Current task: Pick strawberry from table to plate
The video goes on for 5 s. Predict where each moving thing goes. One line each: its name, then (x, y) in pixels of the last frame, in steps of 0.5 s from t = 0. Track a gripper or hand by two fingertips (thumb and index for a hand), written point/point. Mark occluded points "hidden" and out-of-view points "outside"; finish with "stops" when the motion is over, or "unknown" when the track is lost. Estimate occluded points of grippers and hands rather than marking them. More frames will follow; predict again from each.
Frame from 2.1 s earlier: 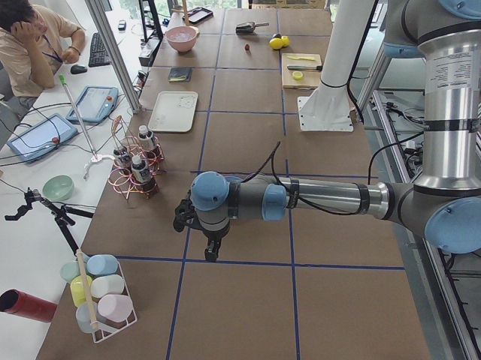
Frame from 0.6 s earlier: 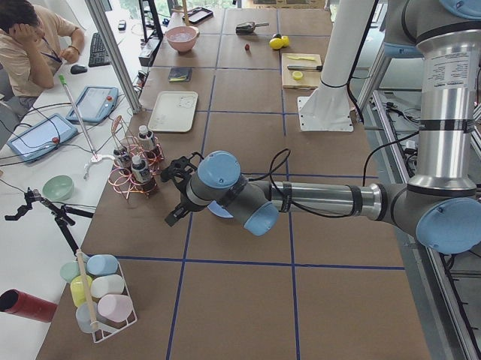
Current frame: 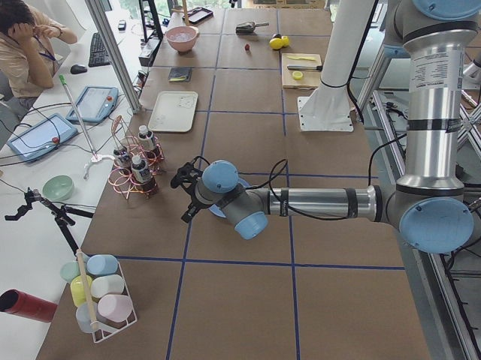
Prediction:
blue plate: (230, 196) (230, 196) (230, 195) (231, 189) (232, 184) (230, 152) (227, 115) (236, 110) (240, 110) stops
left gripper: (185, 221)/(183, 217) (202, 227)/(200, 222) (214, 228)/(213, 223) (216, 221)/(214, 217) (218, 214)/(216, 210) (219, 177)/(218, 173) (221, 134)/(220, 129) (232, 126)/(231, 121) (235, 125)/(234, 120) (236, 125)/(235, 119) (228, 132)/(227, 126)

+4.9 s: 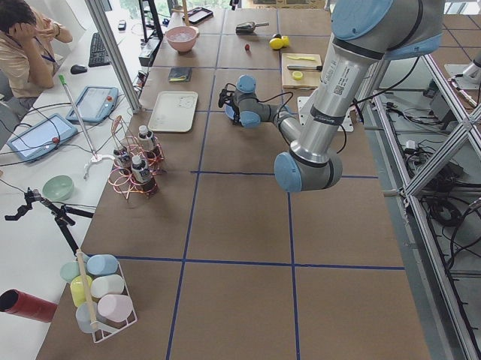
red strawberry: (247, 47) (247, 47) (247, 47) (247, 47) (247, 47) (247, 47) (244, 51) (241, 55) (238, 68) (236, 90) (240, 103)
left gripper: (236, 124)/(235, 119) (204, 152)/(205, 146) (175, 181)/(177, 175) (178, 231)/(180, 224) (182, 263)/(184, 256) (186, 268)/(189, 261) stops
right gripper: outside outside (230, 23)/(230, 21) (239, 33)/(239, 31) (246, 42)/(246, 39) (247, 49)/(248, 46) (244, 53)/(244, 50) (241, 57)/(241, 54) (238, 69)/(238, 66) (236, 91)/(236, 88) (240, 105)/(240, 102)
hand on the right: (41, 34)/(36, 32) (41, 34)/(36, 33) (41, 35)/(37, 34) (44, 51)/(42, 53) (45, 60)/(45, 65) outside outside outside outside outside outside

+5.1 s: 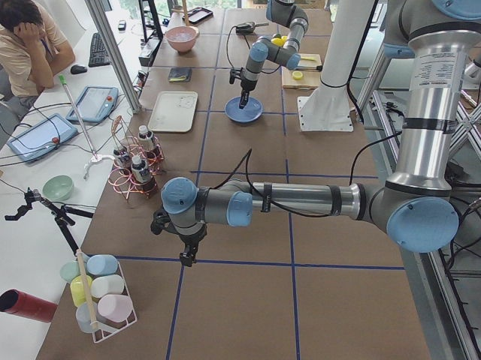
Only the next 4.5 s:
left gripper: (186, 265)/(188, 259) (186, 265)/(188, 259) (188, 267)/(190, 260) (191, 268)/(193, 261) (196, 269)/(198, 262) (201, 269)/(204, 263) stops
right gripper: (241, 108)/(242, 105) (243, 111)/(244, 108) (237, 99)/(237, 96) (229, 86)/(229, 83) (229, 53)/(229, 51) (233, 12)/(233, 9) (242, 11)/(242, 8) stops

